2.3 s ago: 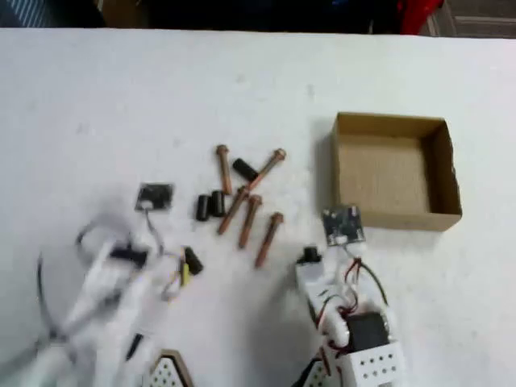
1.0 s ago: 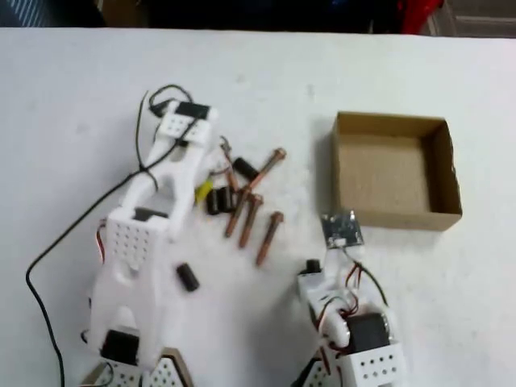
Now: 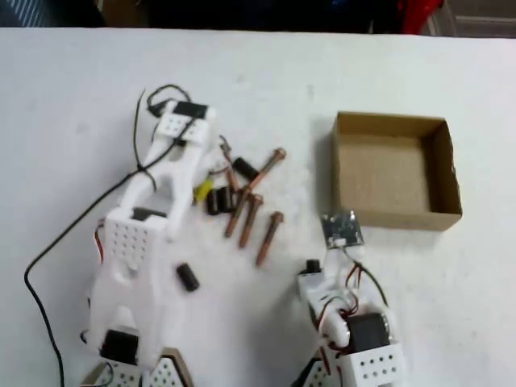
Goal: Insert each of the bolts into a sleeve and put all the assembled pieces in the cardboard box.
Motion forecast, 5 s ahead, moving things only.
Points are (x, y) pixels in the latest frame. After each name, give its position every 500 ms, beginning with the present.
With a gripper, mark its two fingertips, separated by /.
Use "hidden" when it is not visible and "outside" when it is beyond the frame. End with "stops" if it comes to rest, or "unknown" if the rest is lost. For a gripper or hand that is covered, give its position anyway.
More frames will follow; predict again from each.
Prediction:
left gripper: (184, 200)/(193, 202) (170, 190)/(179, 193) (149, 200)/(158, 202) (118, 227)/(127, 227) (122, 238)/(132, 239) (127, 249)/(136, 250) (129, 256)/(139, 257) (131, 261)/(141, 262) (133, 260)/(143, 262) (132, 257)/(142, 258) (131, 255)/(141, 257)

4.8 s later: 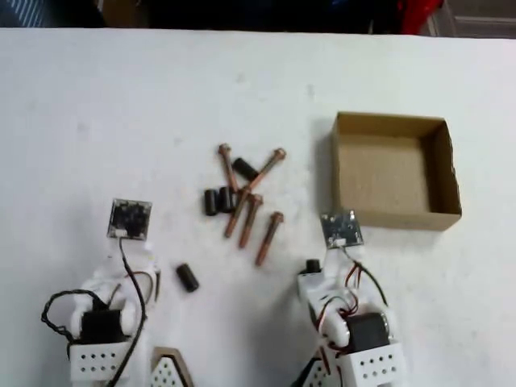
left gripper: (131, 255)/(141, 256) (131, 256)/(141, 257) (129, 247)/(138, 249) (124, 235)/(134, 237) (122, 234)/(132, 236) (121, 243)/(131, 245) (120, 251)/(129, 255) (120, 221)/(130, 224) (123, 176)/(133, 178) (118, 123)/(128, 125) (114, 95)/(123, 97)

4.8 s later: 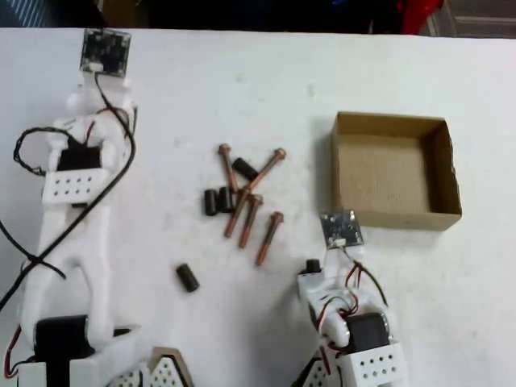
left gripper: (114, 90)/(123, 92) (114, 103)/(123, 105) (110, 179)/(119, 181) (110, 212)/(120, 214) (111, 227)/(121, 230) (113, 175)/(123, 176) (113, 123)/(123, 124) (108, 89)/(118, 90) (118, 180)/(127, 181) (113, 236)/(123, 239) (110, 230)/(119, 233)

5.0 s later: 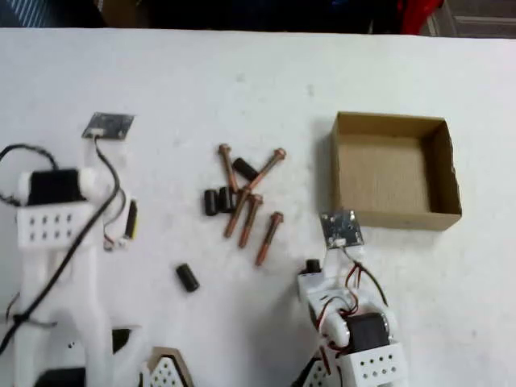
black sleeve: (314, 272) (313, 271) (310, 268) (308, 266) hidden hidden (330, 227) (330, 227) hidden hidden hidden
left gripper: (110, 229)/(119, 231) (110, 242)/(120, 245) (110, 246)/(120, 248) (111, 250)/(121, 252) (118, 249)/(128, 250) (128, 245)/(137, 246) (131, 241)/(141, 242) (128, 232)/(138, 233) (127, 228)/(137, 230) (129, 234)/(139, 235) (130, 237)/(140, 239)
right gripper: (312, 270)/(336, 264) (312, 268)/(335, 261) (310, 263)/(333, 255) (308, 257)/(330, 248) (316, 249)/(335, 238) (326, 240)/(343, 227) (333, 229)/(349, 216) (333, 222)/(350, 210) (331, 220)/(348, 207) stops

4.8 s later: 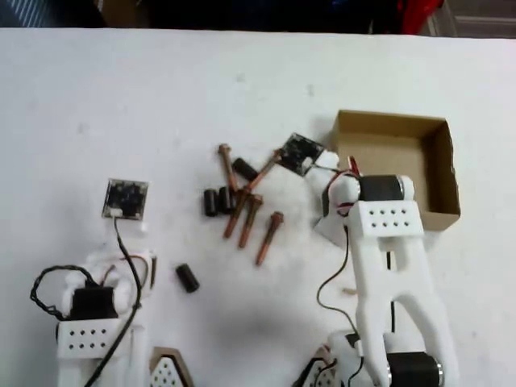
left gripper: (131, 237)/(140, 239) (129, 238)/(139, 239) (128, 238)/(138, 240) (129, 241)/(139, 243) (134, 248)/(144, 250) (139, 254)/(149, 257) stops
right gripper: (328, 219)/(343, 204) (331, 227)/(347, 214) (334, 235)/(351, 224) (335, 243)/(352, 233) (333, 250)/(351, 241) (330, 257)/(349, 248) (331, 261)/(350, 254) (334, 263)/(353, 259) (336, 266)/(355, 263) (340, 265)/(359, 264) (345, 263)/(364, 264)

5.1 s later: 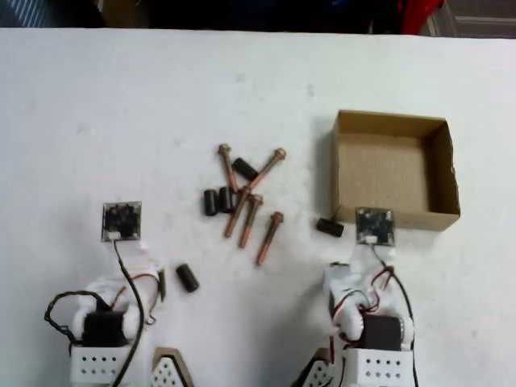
right gripper: (346, 263)/(364, 264) (383, 236)/(399, 239) (397, 228)/(414, 231) (403, 216)/(419, 218) (382, 181)/(399, 179) (364, 143)/(381, 139) (360, 118)/(377, 114) (352, 143)/(368, 135) (341, 159)/(356, 149) (333, 177)/(347, 165) (335, 202)/(348, 189)

